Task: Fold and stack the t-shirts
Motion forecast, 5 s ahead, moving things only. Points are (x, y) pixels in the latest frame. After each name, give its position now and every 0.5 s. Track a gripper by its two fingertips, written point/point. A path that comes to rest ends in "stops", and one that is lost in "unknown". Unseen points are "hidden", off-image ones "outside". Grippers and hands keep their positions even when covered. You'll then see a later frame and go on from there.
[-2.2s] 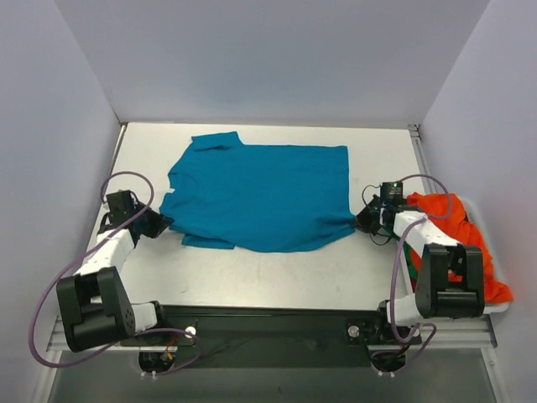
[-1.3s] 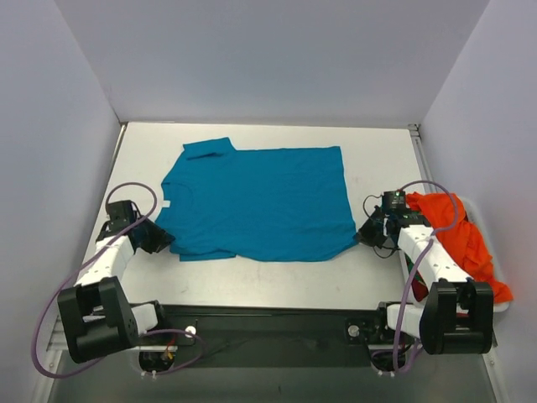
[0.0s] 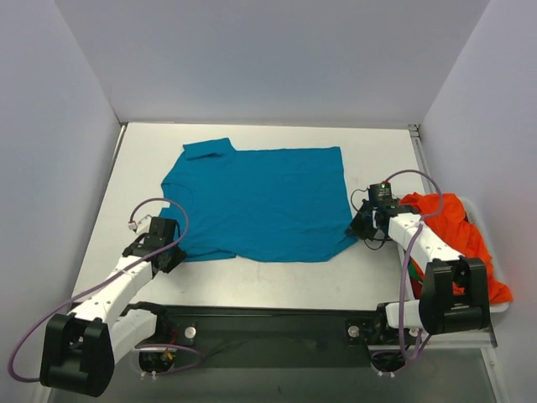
teal t-shirt: (256, 202) (256, 202) (256, 202) (256, 202) (256, 204) (255, 202) (254, 196) (254, 191) stops
robot's left gripper: (176, 263)/(181, 258) (180, 256)/(182, 254) (184, 253)/(184, 253) (185, 256)/(185, 256) (188, 248)/(188, 248) (197, 224)/(197, 224) (197, 199)/(197, 199) (188, 184)/(188, 184) (180, 183)/(180, 183) (175, 182)/(175, 182) (170, 184)/(170, 184)
robot's right gripper: (347, 232)/(349, 233) (347, 232)/(349, 233) (347, 232)/(349, 234) (347, 230)/(349, 232) (350, 229)/(353, 231) (353, 220)/(355, 222) (356, 212)/(359, 214) (354, 205)/(356, 206) (359, 200)/(361, 202) (356, 196)/(358, 197) (350, 188)/(352, 189)

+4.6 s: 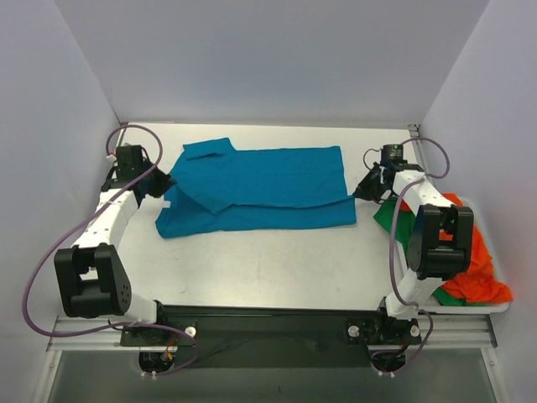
teal t-shirt: (254, 188) (253, 187) (253, 187) (253, 187) (253, 187) (253, 187) (254, 197) (256, 220) (255, 229) stops
robot's left gripper: (174, 182)/(174, 182) (171, 185)/(171, 185) (169, 194)/(177, 183) (159, 208)/(168, 196) (169, 241)/(177, 229) (173, 234)/(176, 230) (164, 229)/(164, 229) (158, 249)/(158, 249) (153, 253)/(162, 238) (183, 242)/(192, 233) (180, 236)/(190, 226)
robot's right gripper: (355, 194)/(357, 196) (349, 188)/(350, 189) (342, 182)/(357, 194) (337, 208)/(352, 219) (343, 217)/(354, 225) (342, 213)/(349, 218) (347, 225)/(349, 226) (352, 261)/(354, 263) (344, 261)/(357, 271) (261, 229)/(277, 226) (214, 239)/(227, 231)

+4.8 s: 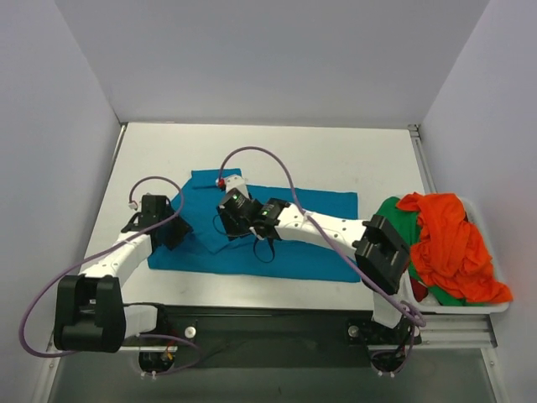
robot's left gripper: (182, 239)/(191, 229) (159, 225)/(167, 211) (153, 214)/(162, 200) (153, 215)/(162, 202) (155, 215)/(164, 202) (157, 213)/(166, 200) (160, 215)/(169, 202) (157, 212)/(166, 199) stops
robot's right gripper: (230, 231)/(243, 225) (209, 245)/(221, 237) (206, 252)/(215, 244) (212, 250)/(218, 244) (216, 247)/(219, 244) (222, 231)/(224, 229) (216, 236)/(221, 232) (207, 248)/(214, 240) (209, 250)/(217, 241) (209, 250)/(216, 242) (212, 252)/(217, 246)

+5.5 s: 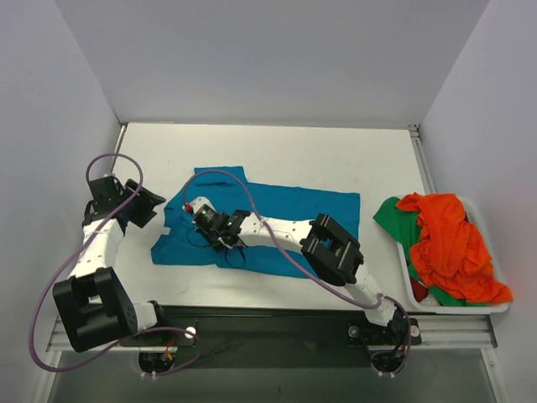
teal t-shirt: (258, 227) (258, 226) (258, 226) (258, 226) (258, 226) (258, 226) (258, 226) (258, 225) (253, 221) (250, 218) (249, 217)
robot's left gripper: (155, 212)/(163, 199) (156, 222)/(164, 209) (166, 243)/(175, 231) (161, 248)/(170, 236) (156, 208)/(168, 194) (187, 155)/(200, 147) (197, 170)/(209, 166) (205, 166)/(205, 166) (189, 162)/(189, 162) (185, 159)/(185, 159) (189, 156)/(189, 156)
robot's right gripper: (217, 243)/(220, 241) (215, 244)/(220, 240) (218, 239)/(221, 237) (228, 220)/(231, 219) (235, 219)/(254, 216) (264, 211)/(284, 210) (298, 200)/(317, 204) (321, 201)/(339, 207) (337, 196)/(354, 205) (337, 171)/(350, 181) (338, 176)/(346, 182)

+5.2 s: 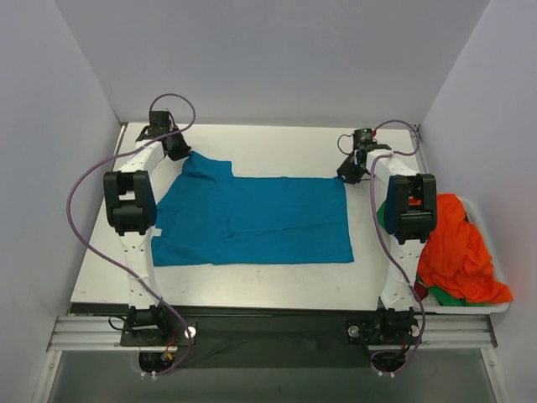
teal t-shirt: (249, 217) (246, 214) (247, 215) (248, 218) (248, 226) (249, 231) stops
robot's left gripper: (191, 154)/(191, 154) (193, 136)/(193, 136) (193, 146)/(193, 146) (187, 159)/(187, 159) (172, 185)/(172, 185) (170, 202)/(170, 202) (166, 207)/(166, 207) (168, 213)/(168, 213) stops
robot's right gripper: (340, 177)/(345, 181) (342, 178)/(344, 180) (344, 183)/(346, 185) (347, 185)/(349, 187) (351, 196)/(353, 198) (350, 206)/(352, 208) (349, 214)/(351, 216) (345, 214)/(356, 221) (333, 213)/(349, 222) (336, 216)/(345, 223) (339, 218)/(341, 220)

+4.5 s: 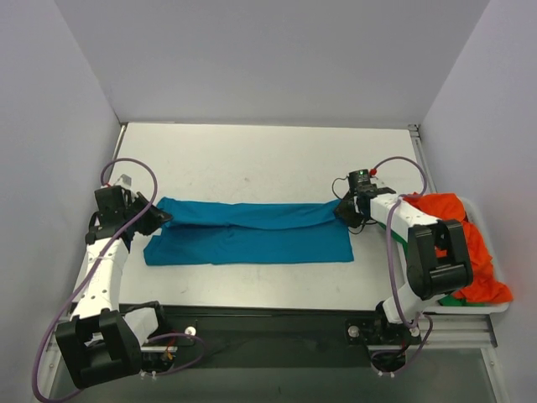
robot's left gripper: (170, 216)/(170, 216) (170, 216)/(170, 216) (170, 216)/(170, 216) (175, 231)/(175, 231) (164, 237)/(171, 227) (187, 235)/(187, 235) (182, 241)/(182, 241) (205, 193)/(205, 193) (239, 165)/(253, 160) (238, 148)/(254, 139) (219, 205)/(232, 197)
robot's right gripper: (337, 216)/(345, 222) (339, 217)/(341, 219) (338, 229)/(340, 230) (337, 230)/(344, 235) (326, 215)/(335, 218) (314, 219)/(324, 220) (318, 223)/(328, 225) (287, 255)/(296, 258) (256, 276)/(266, 277) (272, 271)/(286, 271) (281, 295)/(292, 293)

